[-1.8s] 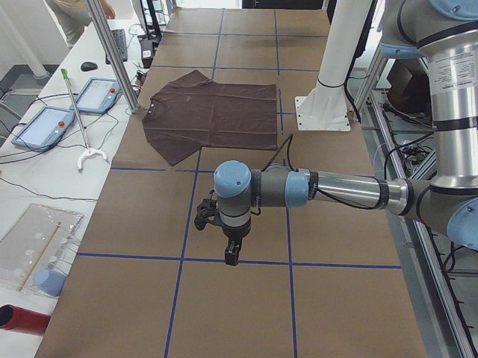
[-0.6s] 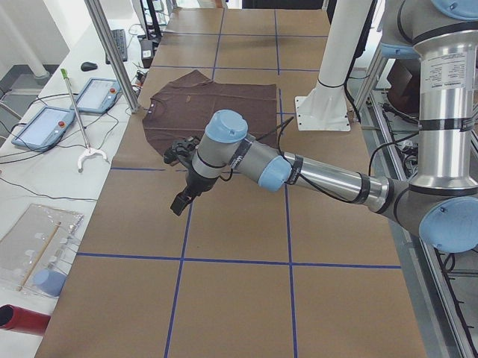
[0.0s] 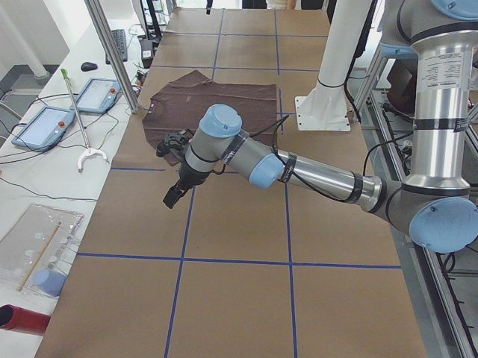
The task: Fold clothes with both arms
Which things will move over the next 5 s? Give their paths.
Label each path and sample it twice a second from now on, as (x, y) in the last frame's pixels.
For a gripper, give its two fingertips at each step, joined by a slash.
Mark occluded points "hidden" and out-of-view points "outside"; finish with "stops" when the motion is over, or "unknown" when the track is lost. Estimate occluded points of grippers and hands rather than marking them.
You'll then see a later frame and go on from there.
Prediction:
robot's left gripper: (169, 206)/(188, 188) (169, 205)/(188, 187) (169, 205)/(188, 187) (169, 205)/(187, 187) (169, 205)/(188, 187) (169, 204)/(188, 187) (169, 205)/(188, 188) (170, 206)/(189, 188) (170, 206)/(189, 189) (169, 203)/(187, 186) (165, 177)/(185, 162)
robot's right gripper: (208, 17)/(207, 12) (195, 49)/(196, 44) (196, 66)/(197, 61) (197, 73)/(198, 68) (197, 75)/(198, 70) (197, 75)/(198, 71) (197, 74)/(197, 73) (191, 76)/(191, 75) (190, 88)/(190, 88) (189, 91)/(191, 88) (182, 73)/(186, 65)

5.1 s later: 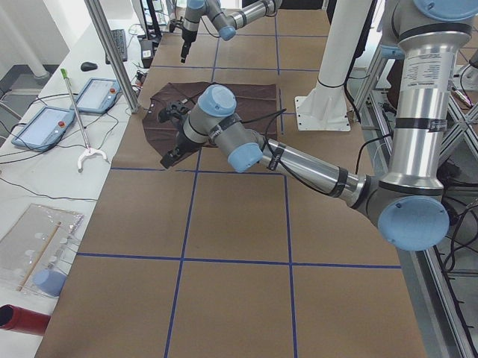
robot's left gripper: (166, 164)/(185, 150) (174, 144)/(186, 128) (176, 146)/(178, 135) (169, 159)/(171, 150) (169, 165)/(171, 157) (169, 166)/(171, 158) (170, 166)/(172, 158) (172, 166)/(174, 159) (173, 161)/(173, 161) (171, 145)/(171, 145) (176, 126)/(176, 126)
robot's right gripper: (183, 63)/(186, 55) (193, 30)/(193, 24) (204, 14)/(202, 9) stops

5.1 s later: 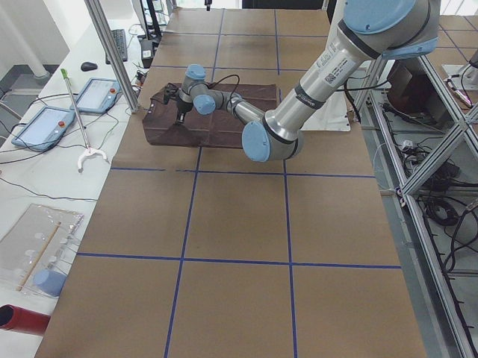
robot's left gripper: (177, 125)/(177, 125) (179, 125)/(180, 118) (195, 119)/(199, 106) (227, 120)/(230, 105) (256, 133)/(256, 119) (274, 143)/(271, 132) (275, 146)/(273, 138) (275, 149)/(273, 142) (275, 149)/(273, 143) (274, 146)/(274, 146) (274, 143)/(274, 143)
robot's right gripper: (208, 13)/(206, 8) (207, 14)/(205, 9) (215, 28)/(216, 24) (240, 51)/(243, 46) (259, 64)/(262, 59) stops

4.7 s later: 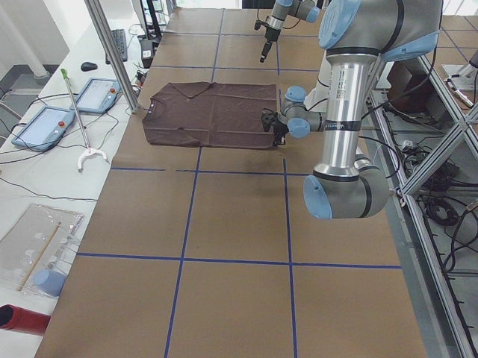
dark brown T-shirt: (212, 116) (212, 116) (212, 116) (212, 116) (212, 116) (212, 116) (212, 115) (213, 115) (222, 112) (232, 109) (228, 109)
robot's left gripper: (274, 145)/(274, 145) (274, 142)/(274, 142) (272, 140)/(272, 139) (270, 139)/(270, 138) (269, 138)/(269, 138) (269, 138)/(269, 138) (269, 137)/(269, 137) (269, 132)/(269, 132) (284, 104)/(284, 104) (284, 96)/(284, 95) (253, 99)/(253, 98)
robot's right gripper: (261, 63)/(263, 60) (260, 69)/(263, 64) (266, 81)/(268, 78) (270, 84)/(272, 81) (273, 86)/(274, 82) (274, 87)/(276, 85) (275, 86)/(275, 86) (273, 81)/(274, 81) (282, 56)/(282, 56) (282, 42)/(282, 42) (260, 44)/(260, 43)

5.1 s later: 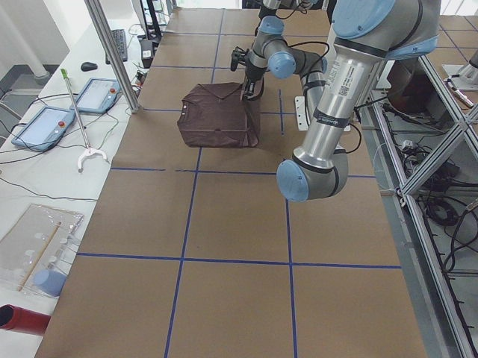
dark brown T-shirt: (226, 109) (221, 109) (217, 110) (215, 112) (213, 114) (213, 115) (213, 115) (213, 116) stops
robot's left gripper: (244, 99)/(244, 99) (216, 107)/(216, 107) (199, 122)/(199, 122) (189, 133)/(189, 133) (188, 139)/(188, 138) (188, 139)/(193, 130) (211, 148)/(216, 133) (235, 152)/(235, 141) (243, 149)/(243, 140) (245, 148)/(245, 141) (246, 144)/(246, 143)
robot's right gripper: (255, 45)/(255, 45) (234, 50)/(234, 50) (212, 64)/(213, 64) (204, 74)/(204, 74) (204, 77)/(204, 77) (202, 78)/(205, 73) (203, 75)/(208, 67) stops

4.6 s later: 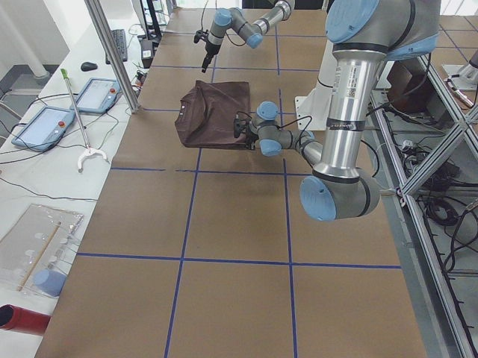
dark brown T-shirt: (213, 116) (210, 119) (207, 122) (198, 126) (189, 129) (186, 132) stops
robot's left gripper: (246, 147)/(246, 142) (244, 144)/(244, 143) (214, 152)/(214, 152) (172, 157)/(173, 157) (149, 161)/(149, 161) (143, 165)/(149, 155) (151, 161)/(160, 147) (156, 161)/(165, 146) stops
robot's right gripper: (203, 74)/(208, 65) (203, 73)/(208, 65) (203, 73)/(208, 65) (203, 72)/(208, 64) (204, 70)/(209, 62) (205, 78)/(211, 71) (196, 96)/(201, 90) (198, 104)/(202, 98) (199, 105)/(203, 99) stops

